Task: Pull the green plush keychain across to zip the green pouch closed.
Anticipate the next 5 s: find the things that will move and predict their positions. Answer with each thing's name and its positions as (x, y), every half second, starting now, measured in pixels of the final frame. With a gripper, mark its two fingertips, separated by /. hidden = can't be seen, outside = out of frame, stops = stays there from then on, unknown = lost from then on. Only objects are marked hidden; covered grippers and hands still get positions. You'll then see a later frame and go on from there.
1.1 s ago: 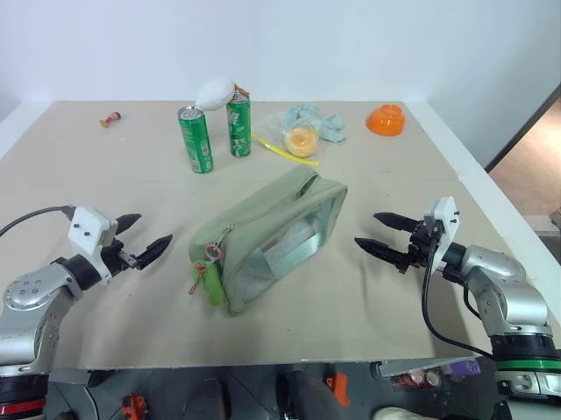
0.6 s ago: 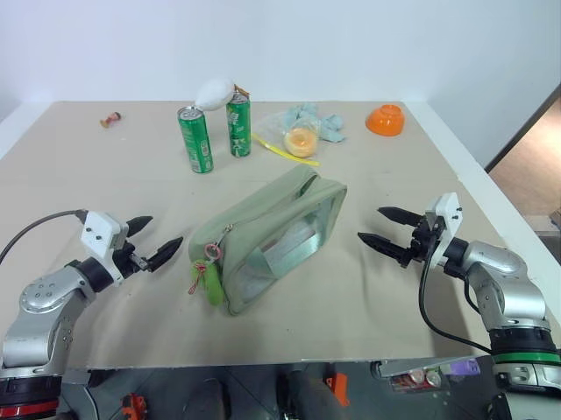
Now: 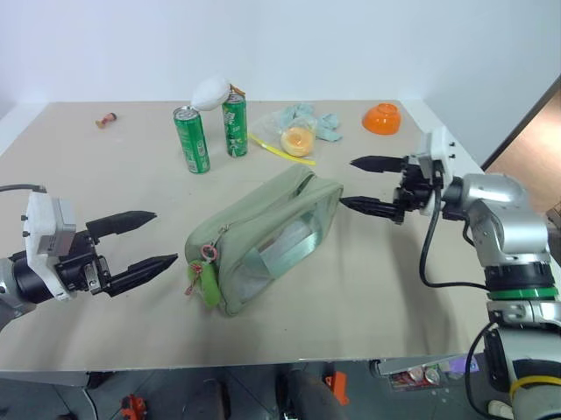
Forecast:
green zippered pouch: (266, 239) (266, 239) (264, 228) (270, 229) (265, 230) stops
green plush keychain: (208, 281) (206, 283) (185, 238) (186, 231) (180, 220) (183, 211) (177, 194) (209, 177) (254, 182) (245, 182) (244, 179)
left gripper: (157, 214)/(179, 255) (178, 207)/(199, 254) (176, 195)/(198, 237) (162, 195)/(187, 230) (154, 197)/(180, 224) (174, 210)/(188, 241) (179, 209)/(181, 213) (204, 190)/(207, 197) (237, 187)/(240, 204) (211, 172)/(224, 216) (185, 206)/(203, 241)
right gripper: (350, 163)/(338, 199) (325, 180)/(321, 207) (331, 195)/(325, 205) (334, 204)/(329, 212) (328, 208)/(322, 215) (327, 207)/(321, 213) stops

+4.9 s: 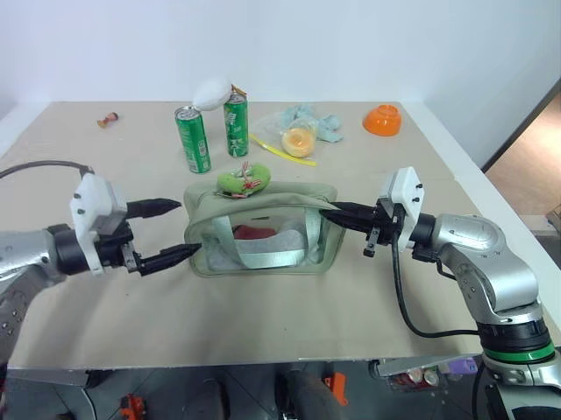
green zippered pouch: (264, 229) (264, 229) (266, 230) (268, 231) (275, 232) (275, 232) (275, 231) (275, 227) stops
green plush keychain: (244, 179) (243, 179) (245, 182) (247, 184) (255, 185) (256, 188) (260, 185) (290, 154) (318, 170) (348, 205) (370, 236)
left gripper: (182, 204)/(202, 245) (195, 213)/(205, 226) (201, 217)/(206, 222) (203, 220)/(209, 225) (208, 222)/(213, 227) (208, 222)/(213, 227) (208, 220)/(213, 225) (207, 212)/(212, 218) stops
right gripper: (325, 203)/(318, 212) (324, 203)/(317, 212) (330, 207)/(318, 225) (392, 136)/(373, 165) (285, 144)/(273, 173) (271, 167)/(263, 191) (277, 171)/(268, 182) (310, 144)/(300, 155) (332, 162)/(325, 171) (354, 198)/(350, 206) (366, 231)/(365, 238)

